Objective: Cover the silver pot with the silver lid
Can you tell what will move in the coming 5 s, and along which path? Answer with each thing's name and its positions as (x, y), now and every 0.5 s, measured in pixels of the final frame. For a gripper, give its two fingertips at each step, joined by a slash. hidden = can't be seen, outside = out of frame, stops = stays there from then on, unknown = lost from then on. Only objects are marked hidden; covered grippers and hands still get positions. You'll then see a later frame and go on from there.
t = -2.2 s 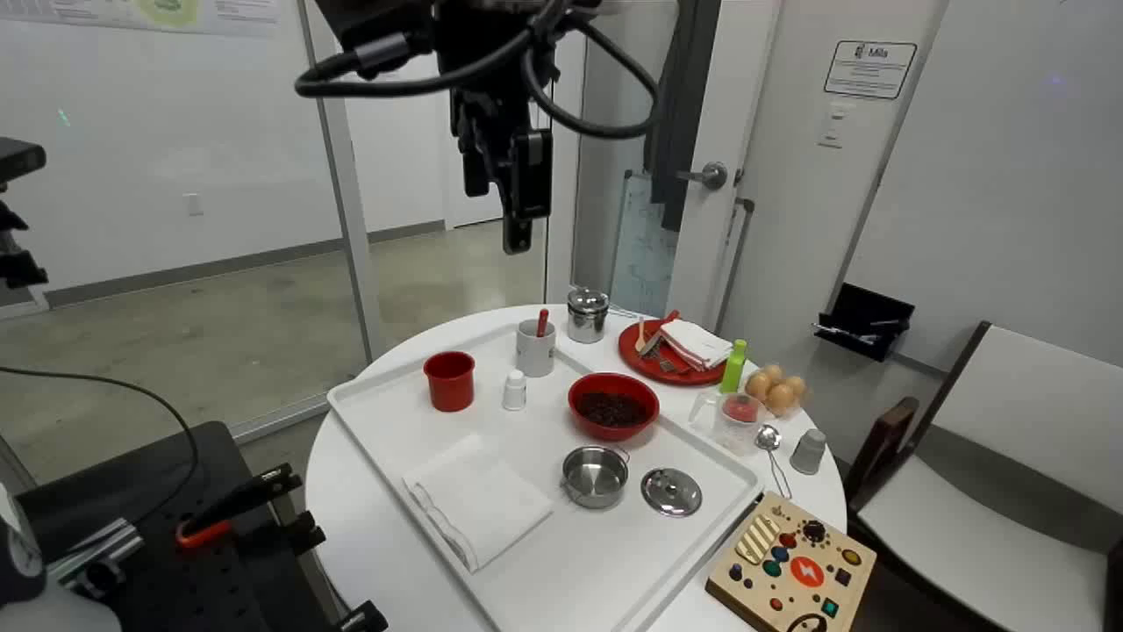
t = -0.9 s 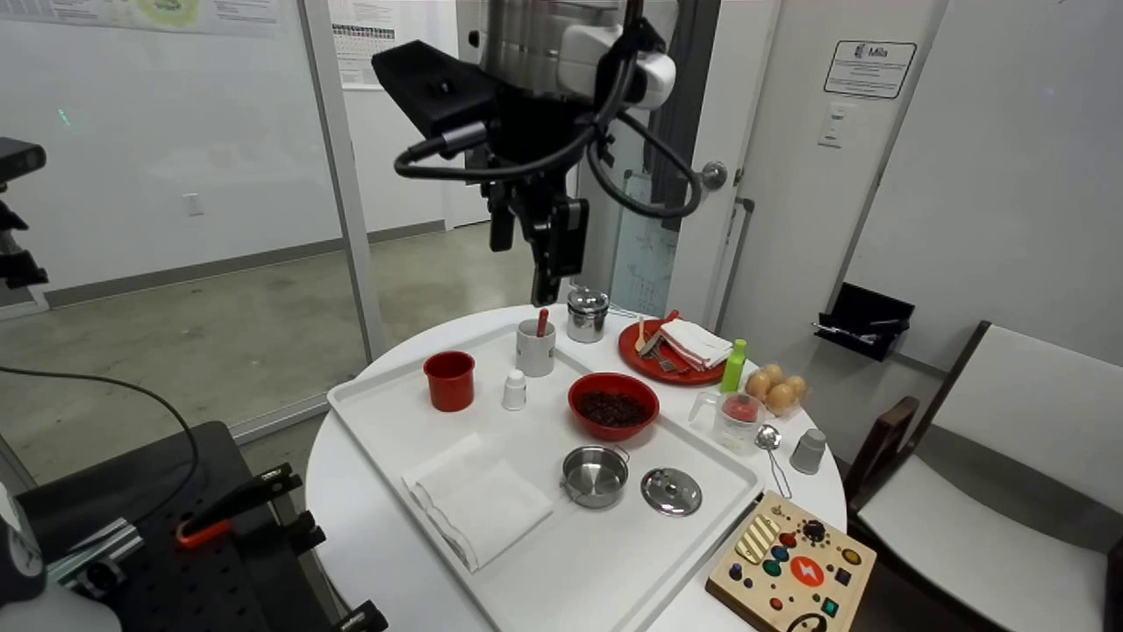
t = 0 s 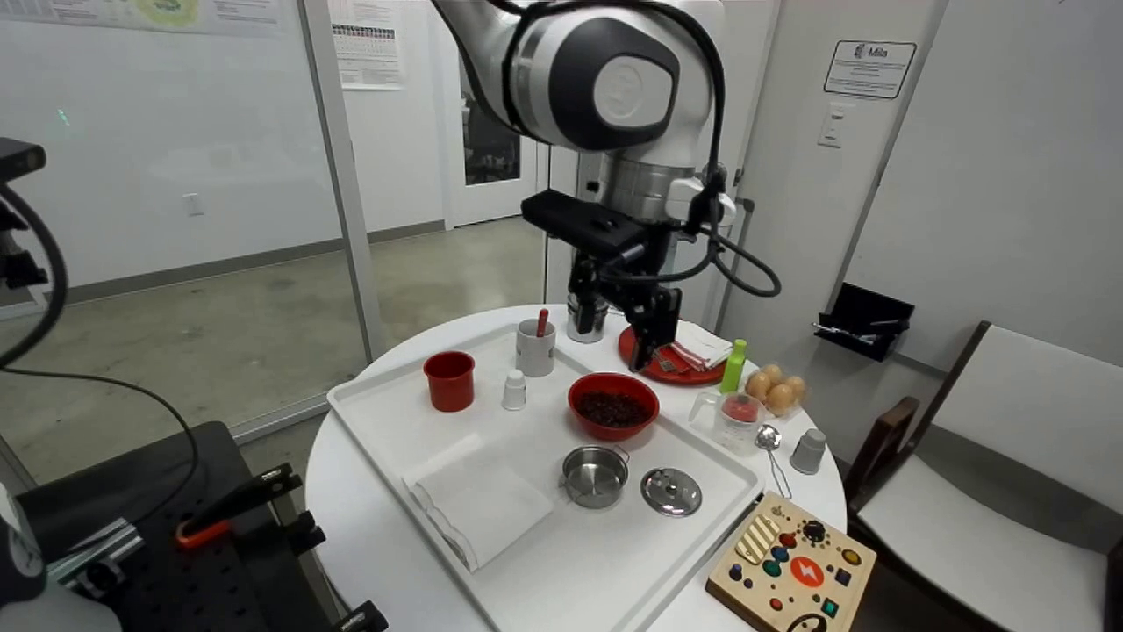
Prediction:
gripper: (637, 371)/(588, 336) (683, 392)/(637, 358) (689, 426)/(646, 389) (683, 435)/(641, 398) (665, 464)/(628, 427) (674, 477)/(641, 441) (692, 484)/(659, 447) (696, 485)/(663, 449) (696, 493)/(663, 457) (695, 498)/(663, 462) (692, 501)/(661, 465)

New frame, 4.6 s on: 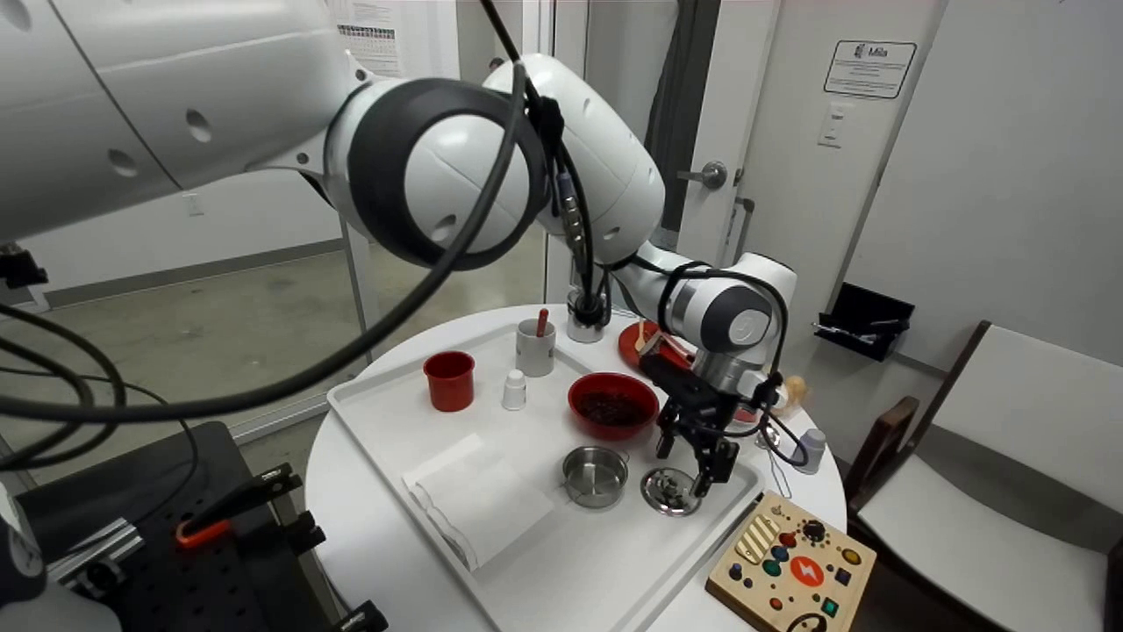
silver lid: (670, 492) (670, 492) (670, 492) (670, 492) (669, 492) (671, 480) (677, 454) (681, 430) (657, 435) (634, 440) (618, 442)
gripper: (695, 498)/(663, 462) (692, 502)/(660, 465) (693, 505)/(663, 469) (684, 499)/(668, 479) (678, 492)/(672, 484) (681, 485)/(675, 478) (699, 455)/(692, 448) (690, 429)/(683, 422) (664, 432)/(658, 425) (632, 441)/(626, 434) (630, 441)/(624, 434)

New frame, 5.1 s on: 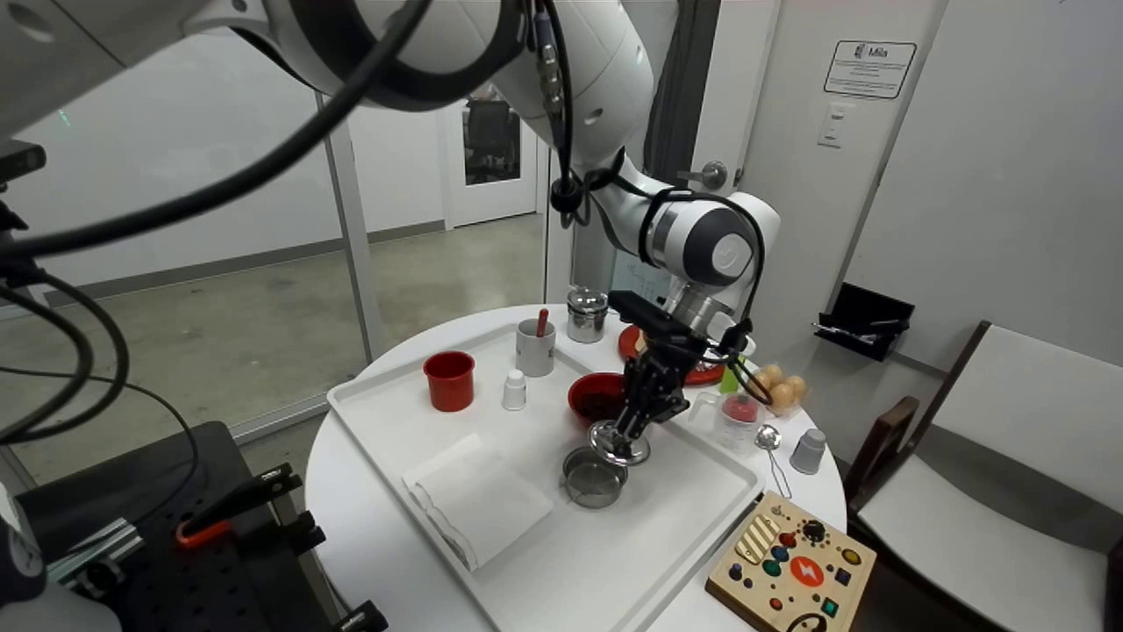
silver lid: (618, 442) (607, 453) (601, 461) (596, 467) stops
gripper: (630, 442)/(623, 434) (618, 449)/(612, 442) (611, 455)/(606, 448) (604, 463)/(599, 456) (607, 465)/(602, 458) (607, 464)/(602, 457) (602, 467)/(597, 460) (602, 469)/(597, 462) (603, 468)/(598, 461) (607, 472)/(596, 456) (619, 473)/(595, 441)

